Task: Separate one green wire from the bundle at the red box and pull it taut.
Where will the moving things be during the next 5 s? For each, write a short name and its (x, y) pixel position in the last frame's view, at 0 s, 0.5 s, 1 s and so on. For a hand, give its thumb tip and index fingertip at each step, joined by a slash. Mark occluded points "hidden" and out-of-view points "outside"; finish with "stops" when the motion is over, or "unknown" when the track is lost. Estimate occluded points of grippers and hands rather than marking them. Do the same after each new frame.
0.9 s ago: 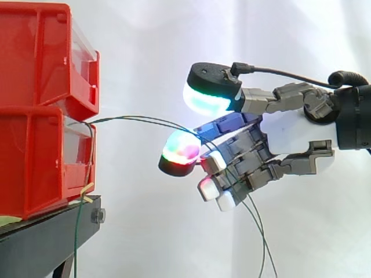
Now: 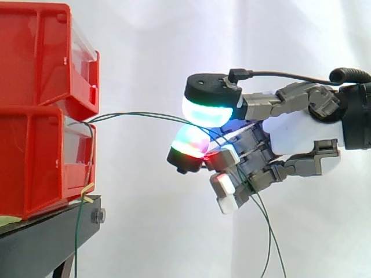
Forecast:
thin green wire: (218, 137) (226, 141) (234, 145) (239, 150) (240, 154) (239, 149) (235, 140) (237, 117) (239, 104) stops
thin green wire: (213, 140) (215, 140) (216, 141) (200, 156) (172, 179) (159, 188) stops
five-fingered robot hand: (192, 115)/(185, 138) (191, 113)/(187, 135) (190, 112)/(188, 132) (192, 116)/(192, 136) (197, 124)/(197, 145) (218, 128)/(219, 150) (249, 128)/(250, 154) (259, 108)/(260, 134) (258, 94)/(259, 119) stops

